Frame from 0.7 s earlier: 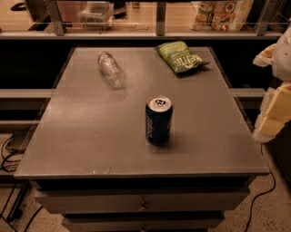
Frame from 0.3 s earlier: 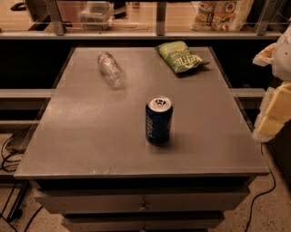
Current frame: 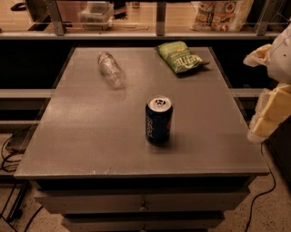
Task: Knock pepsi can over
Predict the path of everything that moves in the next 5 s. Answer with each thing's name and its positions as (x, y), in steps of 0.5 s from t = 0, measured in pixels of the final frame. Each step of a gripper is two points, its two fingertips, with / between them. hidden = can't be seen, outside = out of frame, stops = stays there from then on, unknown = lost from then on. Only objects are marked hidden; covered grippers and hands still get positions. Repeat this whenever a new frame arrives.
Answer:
blue Pepsi can: (159, 120) (159, 120) (159, 120) (159, 120) (159, 120) (159, 120) (157, 121) (164, 115) (172, 105) (178, 100) (178, 105)
robot gripper: (253, 139)/(245, 62) (238, 142)/(225, 63) (226, 144)/(211, 65) (207, 145)/(195, 72) (184, 147)/(174, 80) (166, 146)/(158, 89) (148, 136)/(144, 103) (154, 127)/(151, 96) (163, 117)/(157, 88) (171, 113)/(161, 84) (173, 120)/(162, 86)

